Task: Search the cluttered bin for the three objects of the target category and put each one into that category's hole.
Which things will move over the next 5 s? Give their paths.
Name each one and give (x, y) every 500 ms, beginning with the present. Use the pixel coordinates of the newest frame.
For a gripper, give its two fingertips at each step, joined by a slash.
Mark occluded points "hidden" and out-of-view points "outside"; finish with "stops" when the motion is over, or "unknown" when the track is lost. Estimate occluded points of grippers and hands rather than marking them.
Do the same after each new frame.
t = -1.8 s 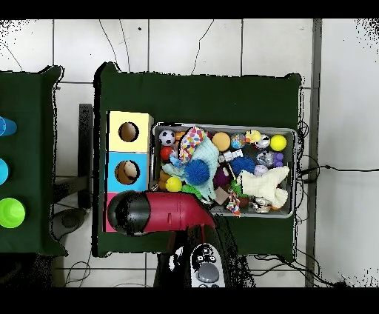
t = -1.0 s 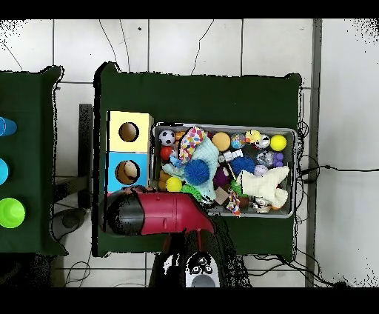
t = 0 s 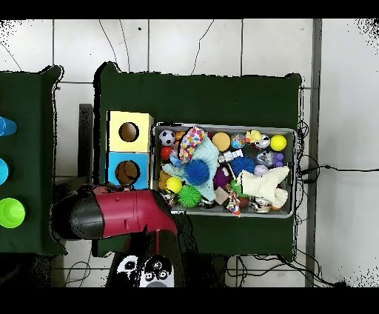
gripper: (114, 185)/(127, 185) (111, 186)/(125, 185) (115, 176)/(129, 177) (131, 161)/(145, 164) (103, 171)/(118, 173) (81, 165)/(99, 167) (100, 158)/(117, 161) (133, 157)/(149, 160) (160, 152)/(175, 155) (177, 152)/(191, 155) (173, 158)/(187, 160)

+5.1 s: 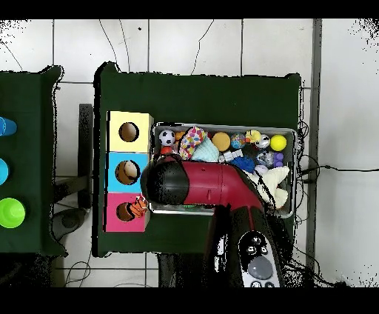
gripper: (173, 158)/(186, 160) (159, 162)/(172, 163) (151, 166)/(164, 167) (148, 167)/(160, 168) (148, 170)/(160, 171) (149, 170)/(161, 171) (148, 170)/(160, 171) (148, 168)/(160, 169) (148, 167)/(161, 167) (148, 182)/(161, 183) (147, 192)/(160, 192)

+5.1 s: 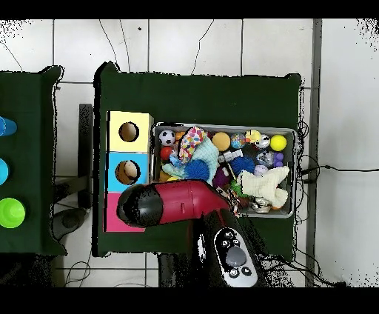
gripper: (146, 194)/(159, 193) (146, 193)/(159, 192) (144, 196)/(157, 195) (115, 210)/(128, 209) (86, 231)/(100, 230) (94, 227)/(107, 227) (108, 225)/(121, 226) (120, 220)/(132, 221) (120, 219)/(132, 221) (120, 220)/(132, 221) (122, 209)/(134, 212)

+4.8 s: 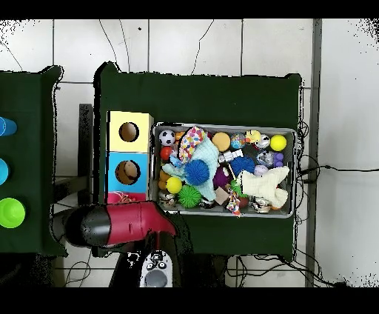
gripper: (121, 215)/(134, 217) (118, 206)/(131, 208) (113, 205)/(126, 208) (125, 198)/(138, 201) (147, 181)/(159, 185) (147, 181)/(158, 184) (147, 181)/(159, 185) (148, 181)/(160, 185) (164, 181)/(177, 187) (180, 179)/(193, 185) (207, 180)/(219, 184)

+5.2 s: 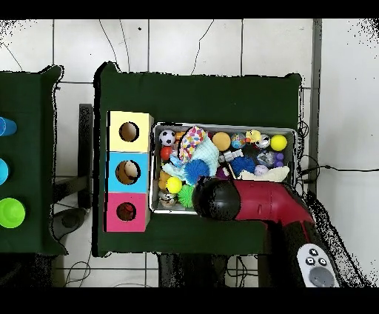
gripper: (211, 183)/(223, 186) (211, 177)/(222, 179) (207, 169)/(217, 170) (208, 167)/(218, 168) (209, 169)/(220, 171) (216, 165)/(227, 167) (209, 164)/(220, 166) (210, 164)/(221, 165) (217, 158)/(228, 159) (229, 159)/(240, 160) (243, 141)/(254, 140)

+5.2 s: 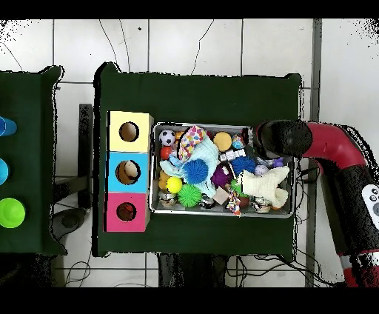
gripper: (245, 133)/(256, 132) (245, 133)/(255, 132) (243, 133)/(254, 132) (244, 128)/(255, 127) (249, 127)/(260, 125) (254, 119)/(266, 116) (254, 119)/(266, 115) (255, 120)/(266, 117) (255, 122)/(266, 119) (253, 127)/(264, 124) (249, 133)/(260, 130)

